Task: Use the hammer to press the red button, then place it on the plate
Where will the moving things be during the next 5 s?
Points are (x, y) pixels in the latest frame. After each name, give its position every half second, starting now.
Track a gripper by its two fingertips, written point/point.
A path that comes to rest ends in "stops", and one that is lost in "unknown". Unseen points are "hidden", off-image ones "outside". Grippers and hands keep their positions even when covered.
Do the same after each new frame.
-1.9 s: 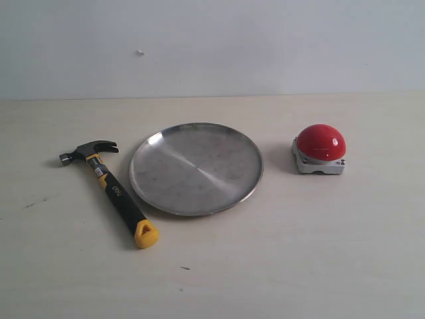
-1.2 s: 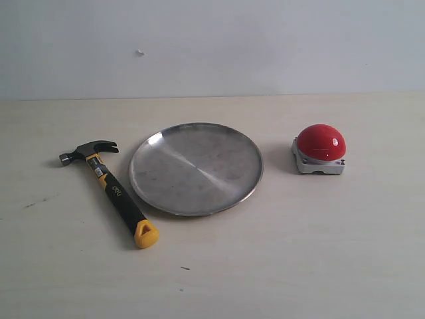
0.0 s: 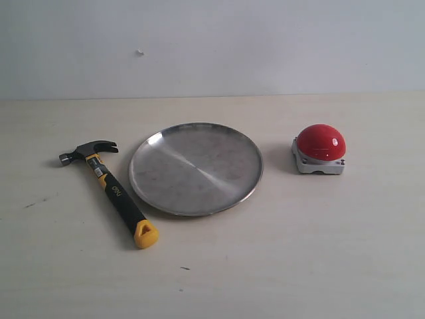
black and yellow claw hammer: (114, 190) (114, 190) (114, 190) (114, 190) (114, 190) (112, 190) (104, 191) (91, 169) (79, 154) (82, 147) (86, 141)
robot's left gripper: outside (8, 129)/(8, 129) (106, 161)/(107, 161) (82, 159)/(119, 146) (82, 157)/(121, 141) (80, 185)/(119, 170) (91, 178)/(108, 173) (85, 139)/(103, 136) (73, 126)/(92, 125) (41, 111)/(62, 109) (76, 99)/(97, 97)

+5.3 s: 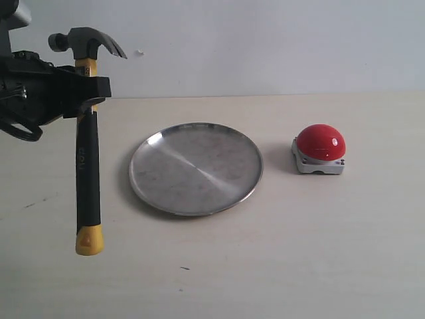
black and yellow claw hammer: (88, 138) (104, 133) (114, 131) (117, 123) (119, 118) (123, 121) (129, 129) (134, 133) stops
robot's left gripper: (85, 94)/(105, 92) (104, 90)/(124, 88) (112, 86)/(132, 84) (112, 80)/(132, 78) (113, 74)/(133, 69) (113, 78)/(132, 73) (130, 87)/(150, 85) stops
robot's right gripper: outside outside outside (260, 168)/(261, 168) (227, 189)/(227, 189) (181, 216)/(187, 209) (113, 220)/(164, 188) (119, 206)/(167, 185) (95, 192)/(138, 177) (100, 188)/(129, 178) (111, 183)/(126, 179)

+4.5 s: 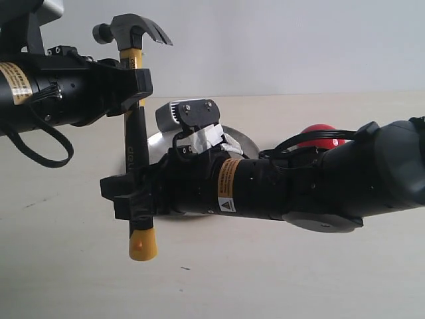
black and yellow claw hammer: (135, 134) (136, 132) (154, 150) (189, 127) (251, 100) (351, 95) (378, 118) (356, 144) (367, 133) hidden (378, 132)
robot's left gripper: (132, 87)/(152, 83) (133, 87)/(152, 83) (112, 90)/(156, 87) (58, 107)/(60, 107) outside outside outside stops
robot's right gripper: (100, 188)/(129, 178) (111, 183)/(126, 179) (128, 183)/(144, 181) (175, 153)/(192, 150) (231, 120)/(250, 117) (351, 110)/(374, 107) (347, 143)/(364, 144) (342, 168)/(359, 171) (372, 98)/(390, 103) (399, 85)/(418, 90) (321, 188)/(337, 189)

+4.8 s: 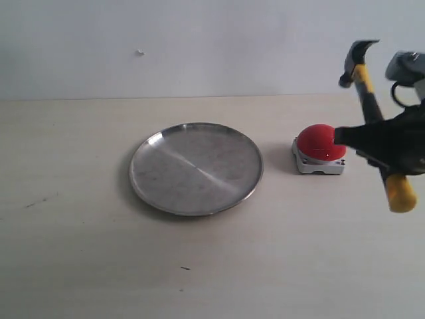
black and yellow claw hammer: (377, 126) (379, 141) (382, 155) (385, 169) (340, 146) (274, 94) (226, 128) (207, 145) (204, 148) (214, 153) (214, 153)
red dome button on grey base: (320, 150) (326, 153) (333, 157) (339, 160) stops
round metal plate: (196, 169) (196, 169) (196, 169) (196, 169) (196, 169) (196, 169) (196, 169) (196, 169) (196, 169) (205, 177) (205, 179)
robot's right gripper: (353, 149)/(371, 151) (317, 171)/(333, 173) (396, 117)/(416, 120) (366, 186)/(385, 188) (332, 169)/(349, 170) (254, 111)/(265, 118) (211, 141)/(220, 148) (186, 153)/(195, 161) (188, 160)/(198, 166) (200, 167)/(211, 171) (202, 167)/(212, 172)

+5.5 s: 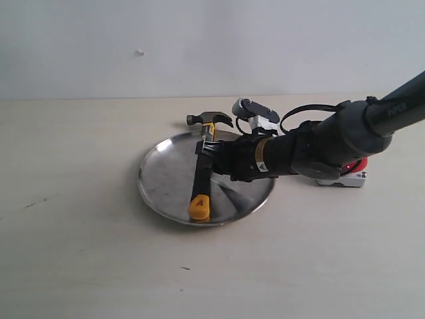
robot's right gripper: (201, 163)/(219, 169) (228, 106)/(229, 106) (282, 139)/(282, 139) (282, 139)/(282, 139) (300, 120)/(300, 119) outside outside outside outside outside outside

